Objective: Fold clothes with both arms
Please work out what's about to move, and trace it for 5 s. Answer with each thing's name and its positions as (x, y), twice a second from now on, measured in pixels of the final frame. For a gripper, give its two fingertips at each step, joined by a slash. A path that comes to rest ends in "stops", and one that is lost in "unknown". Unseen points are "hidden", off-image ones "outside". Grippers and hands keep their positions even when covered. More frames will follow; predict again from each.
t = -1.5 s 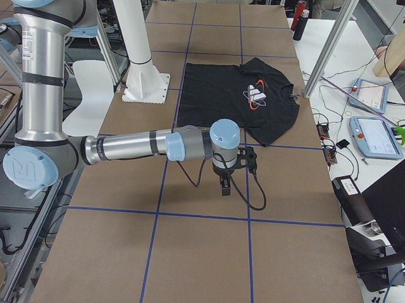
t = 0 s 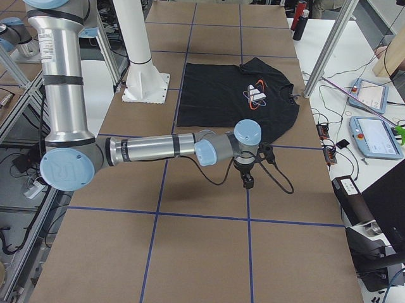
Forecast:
robot's left gripper: outside/(223, 0) outside/(223, 0) outside outside outside outside outside outside outside outside outside/(237, 2)
robot's right gripper: (237, 167)/(245, 186) (264, 146)/(270, 162) (271, 131)/(271, 144) (270, 133)/(269, 144) (268, 137)/(267, 148) (267, 142)/(266, 146) (266, 143)/(266, 147) (268, 136)/(268, 136) (269, 108)/(269, 108) (271, 102)/(271, 102) (269, 101)/(269, 101)

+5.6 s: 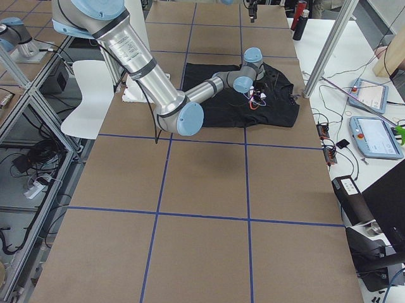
robot's left gripper: (254, 19)/(251, 23) (261, 38)/(259, 42) (261, 49)/(260, 51) (257, 52)/(257, 55) (255, 55)/(255, 57) (253, 57)/(254, 59) (254, 57)/(254, 57) (257, 54)/(257, 54) (261, 64)/(261, 64) (259, 71)/(259, 71) (257, 71)/(258, 72)
robot's right gripper: (262, 90)/(259, 100) (249, 88)/(245, 102) (244, 88)/(240, 102) (244, 88)/(239, 102) (243, 89)/(239, 103) (243, 90)/(238, 104) (242, 90)/(238, 104) (242, 91)/(237, 105) (242, 95)/(237, 108) stops

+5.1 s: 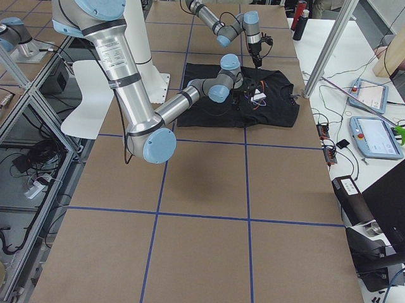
robot's left gripper: (257, 70)/(258, 72) (248, 60)/(251, 63) (235, 54)/(236, 57) (231, 54)/(233, 57) (231, 54)/(233, 57) (231, 55)/(233, 57) (231, 55)/(233, 57) (231, 55)/(233, 58) (230, 55)/(233, 58) (230, 55)/(233, 58) (227, 58)/(230, 60)
robot's right gripper: (242, 96)/(238, 110) (242, 94)/(237, 107) (231, 93)/(223, 105) (207, 100)/(198, 111) (194, 111)/(185, 120) (183, 118)/(175, 125) (181, 120)/(173, 128) (180, 121)/(172, 128) (180, 121)/(172, 129) (179, 124)/(174, 128) (177, 124)/(177, 124)

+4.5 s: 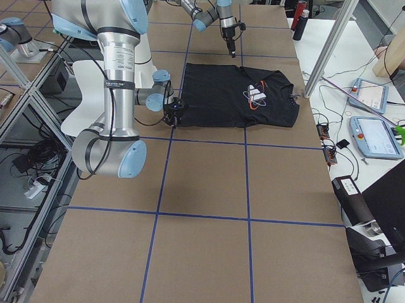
robot's left gripper: (230, 55)/(233, 58) (227, 58)/(230, 60) (212, 61)/(215, 65) (202, 55)/(204, 61) (194, 59)/(196, 63) (189, 61)/(191, 64) (187, 60)/(190, 63) (186, 60)/(188, 64) (184, 62)/(186, 65) stops

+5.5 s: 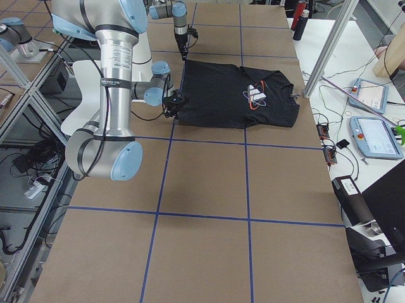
black printed t-shirt: (236, 96) (231, 95) (227, 93) (228, 93) (236, 95) (243, 95) (246, 94) (249, 94) stops
robot's left gripper: (183, 60)/(183, 60) (180, 50)/(180, 50) (175, 45)/(175, 45) (184, 40)/(184, 40) (208, 38)/(209, 38) (228, 37)/(228, 37) (241, 41)/(241, 41) (252, 47)/(252, 47) (256, 50)/(256, 50) (259, 52)/(259, 52) (260, 54)/(260, 54)
robot's right gripper: (176, 118)/(176, 118) (171, 114)/(171, 114) (164, 108)/(164, 109) (175, 106)/(175, 106) (202, 101)/(202, 101) (226, 103)/(226, 103) (243, 106)/(243, 106) (258, 111)/(258, 111) (266, 114)/(266, 114) (269, 122)/(269, 122) (269, 123)/(269, 123)

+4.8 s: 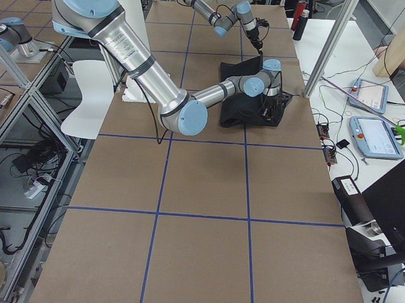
black printed t-shirt: (251, 94) (251, 95) (251, 96) (251, 97) (251, 97) (251, 97) (251, 97) (251, 97) (251, 97) (244, 99) (235, 102)
robot's right gripper: (269, 123)/(269, 123) (269, 125)/(269, 125) (270, 122)/(269, 123) (265, 114)/(260, 121) (239, 111)/(232, 119) (229, 113)/(223, 121) (225, 116)/(221, 122) (225, 117)/(222, 121) (224, 120)/(224, 120) (217, 118)/(217, 118) (195, 111)/(195, 111)

